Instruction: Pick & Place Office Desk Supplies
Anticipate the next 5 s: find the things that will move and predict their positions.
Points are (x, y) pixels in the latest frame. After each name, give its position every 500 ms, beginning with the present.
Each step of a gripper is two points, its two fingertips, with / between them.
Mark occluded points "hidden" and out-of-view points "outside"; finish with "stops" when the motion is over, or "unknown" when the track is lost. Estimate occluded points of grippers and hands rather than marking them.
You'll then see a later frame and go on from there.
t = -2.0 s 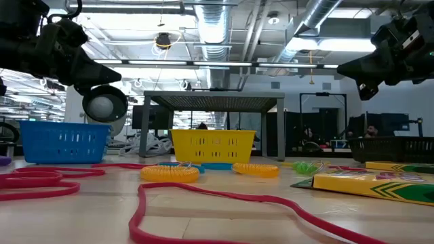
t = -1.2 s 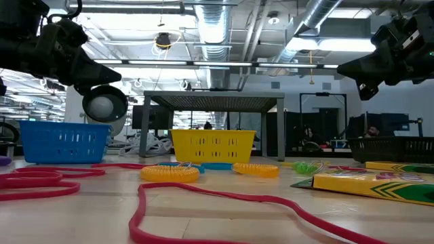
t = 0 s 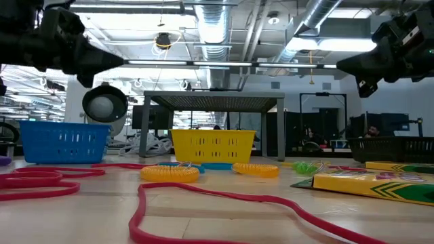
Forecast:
thin red rubber band: (347, 169) (347, 169) (347, 169) (347, 169) (347, 169) (347, 169) (347, 169) (347, 169) (345, 167) (341, 165) (335, 165)
robot's left gripper: (124, 62)/(124, 61) (125, 46)/(125, 46) (125, 46)/(125, 46) (125, 46)/(125, 46) (125, 48)/(125, 47) (125, 48)/(125, 47) (125, 48)/(125, 47) (125, 48)/(125, 47) (125, 52)/(125, 51) stops
robot's right gripper: (336, 66)/(336, 66) (335, 59)/(335, 59) (336, 52)/(336, 52) (337, 51)/(337, 51) (343, 48)/(343, 48) (331, 65)/(331, 65) (342, 106)/(342, 106) (353, 125)/(350, 129) (332, 134)/(323, 141) (347, 167)/(335, 170) (339, 168)/(339, 169)

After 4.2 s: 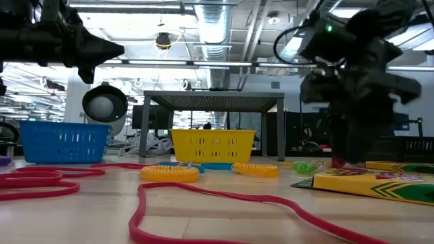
thin red rubber band: (344, 165) (338, 165) (329, 156) (325, 138) (338, 124) (369, 104) (394, 104) (392, 114) (401, 118) (411, 122) hidden
robot's right gripper: (348, 166)/(335, 169) (343, 168)/(335, 170) (334, 156)/(334, 156) (327, 114)/(327, 114) (345, 93)/(345, 93) (361, 60)/(361, 60) (404, 73)/(404, 73) (412, 91)/(412, 91) (412, 109)/(412, 109) (412, 110)/(413, 110) (399, 109)/(405, 112)

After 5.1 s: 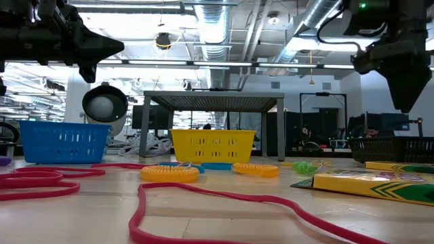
green coil keychain: (307, 168) (307, 168) (307, 168) (307, 168) (307, 168) (307, 168) (306, 168) (302, 167) (291, 153) (266, 93) (239, 82)
robot's right gripper: (398, 110)/(405, 113) (358, 97)/(362, 102) (325, 57)/(324, 66) (322, 75)/(315, 82) (313, 115)/(302, 119) (313, 142)/(291, 146) (319, 165)/(293, 163) (309, 171)/(295, 168) (302, 168)/(301, 168) (279, 104)/(279, 104) (231, 77)/(231, 77)

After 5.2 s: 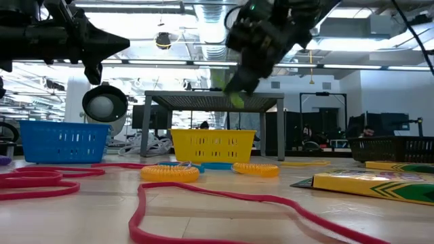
green coil keychain: (228, 90) (220, 109) (226, 118) hidden hidden hidden hidden hidden hidden hidden hidden
yellow plastic basket: (213, 146) (213, 146) (213, 146) (218, 146) (222, 146) (225, 146) stops
robot's left gripper: (130, 45)/(130, 44) (131, 46)/(131, 45) (132, 46)/(132, 46) (132, 46)/(132, 45) (132, 45)/(132, 45) (131, 45)/(131, 44) (131, 44)/(131, 43) (131, 44)/(131, 43) (131, 44)/(130, 43) (137, 29)/(137, 28) (155, 31)/(154, 30)
robot's right gripper: (225, 93)/(225, 93) (219, 111)/(219, 111) (226, 119)/(226, 119) (229, 135)/(229, 135) (229, 135)/(227, 134) (230, 135)/(228, 135) (231, 136)/(229, 135) (232, 134)/(229, 133) (223, 99)/(222, 99) (242, 7)/(242, 8) (283, 12)/(283, 12)

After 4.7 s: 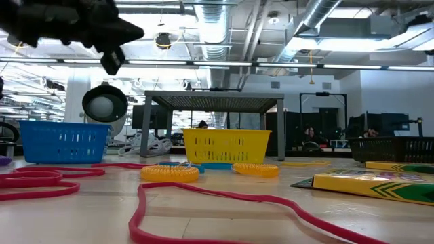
robot's left gripper: (144, 33)/(144, 32) (164, 34)/(163, 33) (167, 49)/(167, 49) (175, 70)/(173, 65) (181, 99)/(175, 90) (169, 110)/(159, 107) (195, 90)/(185, 88) (197, 110)/(174, 107) (206, 133)/(171, 139) (197, 157)/(160, 165) (203, 173)/(175, 181)
robot's right gripper: outside (291, 2)/(291, 2) outside (328, 0)/(328, 0) (327, 7)/(327, 7) (328, 13)/(328, 13) (326, 21)/(326, 21) stops

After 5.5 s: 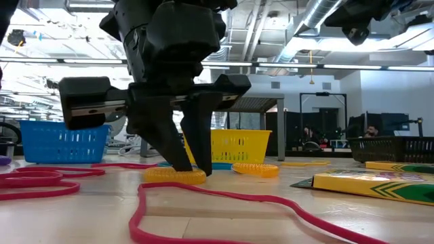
orange coil keychain: (174, 176) (203, 153) (223, 85) (222, 69) (214, 103) (205, 123) (206, 127) (207, 131) hidden hidden hidden
robot's left gripper: (200, 182)/(187, 186) (216, 172)/(215, 173) (248, 38)/(248, 38) (220, 80)/(220, 80) (218, 104)/(218, 104) (209, 121)/(209, 121) (205, 125)/(205, 125) (205, 124)/(208, 121) (216, 97)/(220, 88) (201, 15)/(199, 2) (212, 16)/outside
robot's right gripper: (326, 22)/(326, 22) (327, 21)/(327, 21) (327, 22)/(327, 22) (328, 23)/(328, 23) (327, 21)/(327, 21) (326, 18)/(326, 18) (326, 18)/(326, 18) (327, 17)/(327, 17) (327, 15)/(327, 15) (332, 12)/(332, 12) (345, 28)/(345, 28)

